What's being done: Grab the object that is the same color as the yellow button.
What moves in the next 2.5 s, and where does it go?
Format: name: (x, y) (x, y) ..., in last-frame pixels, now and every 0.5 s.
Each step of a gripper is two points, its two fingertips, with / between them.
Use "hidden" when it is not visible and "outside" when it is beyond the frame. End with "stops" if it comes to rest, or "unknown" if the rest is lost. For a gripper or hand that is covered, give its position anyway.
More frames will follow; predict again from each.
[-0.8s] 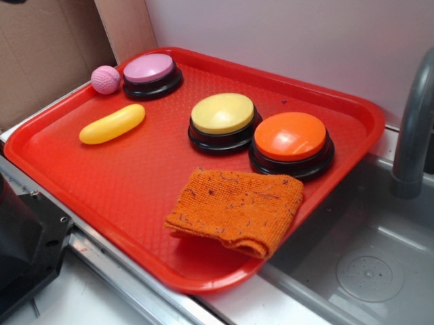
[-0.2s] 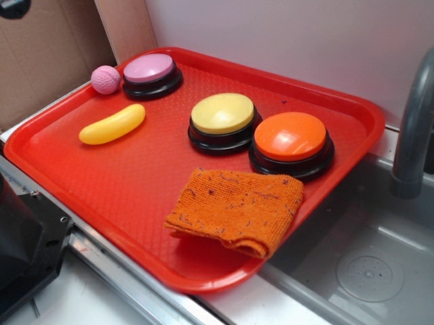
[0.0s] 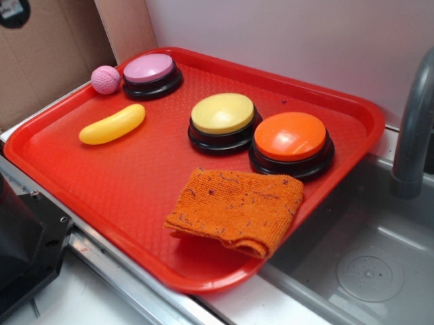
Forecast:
yellow toy banana: (113, 125) (113, 125) (112, 125) (112, 124) (101, 113) (87, 99)
robot's right gripper: outside/(20, 21) (21, 34)/(40, 58) (67, 71)/(88, 93) (102, 116)/(122, 138) (115, 125)/(132, 144) (101, 117)/(115, 130)

